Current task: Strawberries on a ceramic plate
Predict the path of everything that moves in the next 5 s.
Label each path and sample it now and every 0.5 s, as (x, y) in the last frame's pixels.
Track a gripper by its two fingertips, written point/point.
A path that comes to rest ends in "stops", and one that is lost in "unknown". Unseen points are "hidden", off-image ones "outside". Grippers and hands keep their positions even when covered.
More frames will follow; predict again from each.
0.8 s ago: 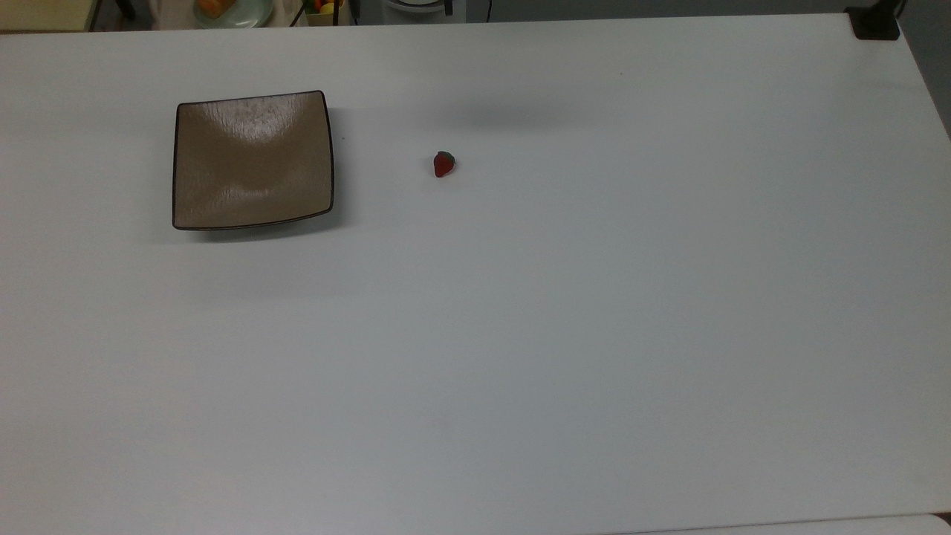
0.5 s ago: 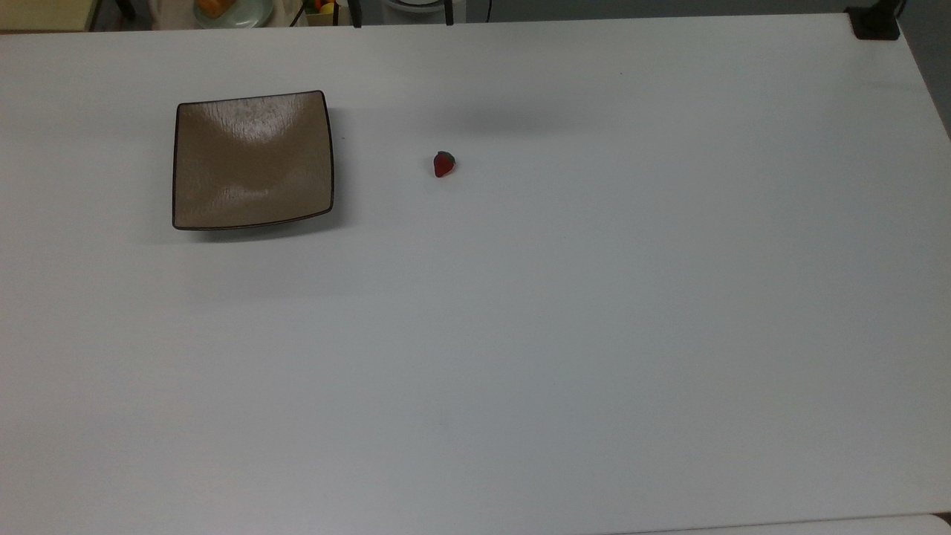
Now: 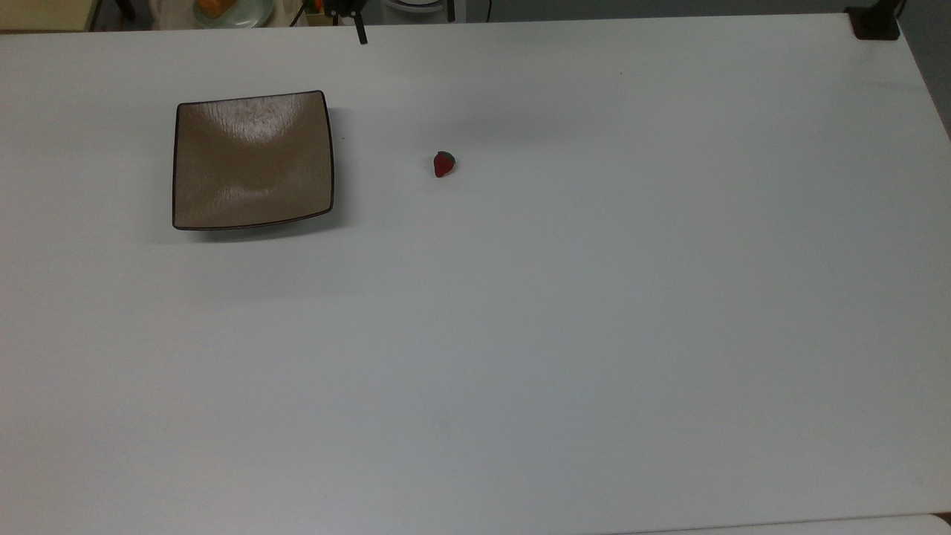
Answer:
red strawberry: (444, 163) (444, 163) (444, 163) (444, 163) (444, 163) (444, 163) (444, 163) (444, 163) (445, 163) (446, 157) (429, 129)
gripper: (366, 34)/(445, 15) (359, 51)/(434, 24) (362, 57)/(434, 28) (372, 70)/(436, 34) (384, 79)/(442, 42) (388, 107)/(443, 72) (399, 141)/(451, 109) (429, 177)/(475, 146) (445, 174)/(462, 162) (445, 173)/(461, 162) (432, 143)/(450, 132)

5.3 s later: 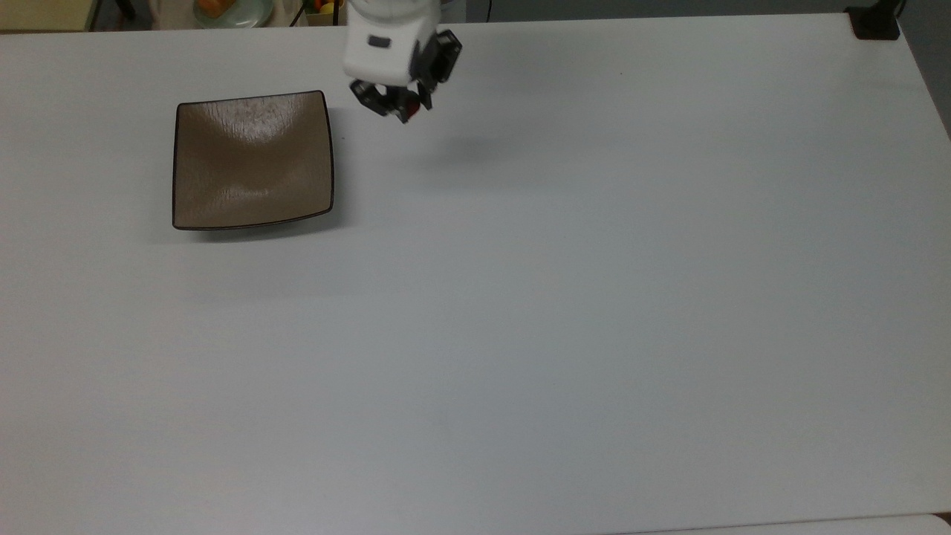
red strawberry: (410, 106) (360, 79) (298, 78) (253, 114) (251, 147) (259, 163) (261, 167) stops
gripper: (404, 118)/(424, 106) (354, 89)/(377, 79) (290, 90)/(315, 82) (244, 123)/(269, 116) (244, 159)/(267, 152) (252, 176)/(274, 169) (244, 177)/(282, 166) (211, 147)/(279, 130) (218, 19)/(298, 4) (318, 5)/outside (379, 33)/(461, 26)

